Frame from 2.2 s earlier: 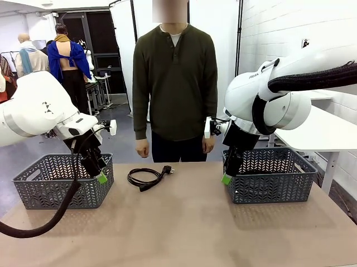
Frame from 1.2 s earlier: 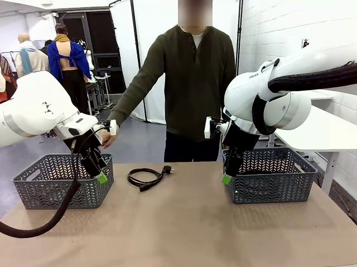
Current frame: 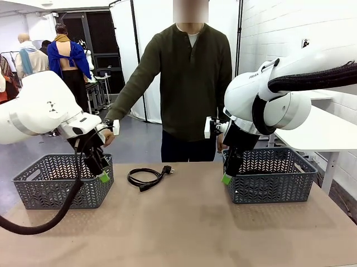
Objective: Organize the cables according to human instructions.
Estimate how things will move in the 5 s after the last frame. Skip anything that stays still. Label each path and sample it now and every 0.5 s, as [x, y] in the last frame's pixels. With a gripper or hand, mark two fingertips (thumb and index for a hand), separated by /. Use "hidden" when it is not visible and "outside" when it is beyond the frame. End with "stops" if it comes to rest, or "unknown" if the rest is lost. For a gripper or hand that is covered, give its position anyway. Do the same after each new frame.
hand on the right: [219, 151]/[221, 153] [214, 150]/[215, 153] [209, 151]/[210, 153] stops
robot's left gripper: [107, 180]/[107, 167] [124, 174]/[122, 163] [140, 175]/[136, 164] [144, 177]/[139, 167] [145, 177]/[141, 167] [145, 177]/[141, 167] [150, 178]/[146, 168] [157, 180]/[151, 171] [159, 181]/[151, 172] [160, 182]/[151, 173] [161, 184]/[152, 175]

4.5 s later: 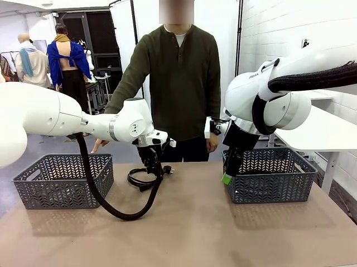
coiled black power cable: [148, 178] [148, 178] [148, 178] [148, 178] [149, 178] [151, 173] [152, 162] [140, 144] [113, 136] [90, 138] [87, 143]
hand on the left: [102, 146]/[93, 152] [102, 146]/[93, 152] [102, 146]/[93, 152] [102, 146]/[94, 152] [102, 146]/[94, 152] [102, 146]/[94, 152] [114, 148]/[108, 152] [140, 151]/[137, 152] [152, 151]/[151, 152] stops
robot's left gripper: [160, 182]/[151, 173] [161, 184]/[152, 175] [162, 186]/[152, 177] [162, 187]/[154, 180] [159, 185]/[156, 182] [158, 183]/[157, 182] [157, 165]/[156, 163] [143, 149]/[143, 147] [111, 139]/[111, 137] [85, 146]/[85, 143] [85, 148]/[85, 146]

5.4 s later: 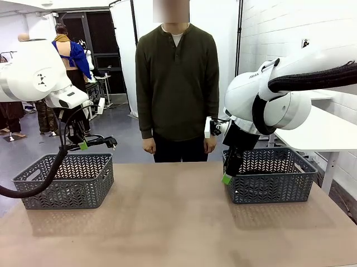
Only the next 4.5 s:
coiled black power cable: [88, 142] [83, 143] [71, 150] [63, 157] [64, 163] [66, 171] [66, 186] stops
robot's left gripper: [85, 148]/[85, 146] [80, 148]/[81, 146] [65, 155]/[66, 153] [60, 167]/[61, 164] [61, 170]/[62, 167] [62, 174]/[63, 171] [62, 175]/[65, 168] [59, 170]/[65, 156] [58, 168]/[65, 152] [58, 168]/[65, 152]

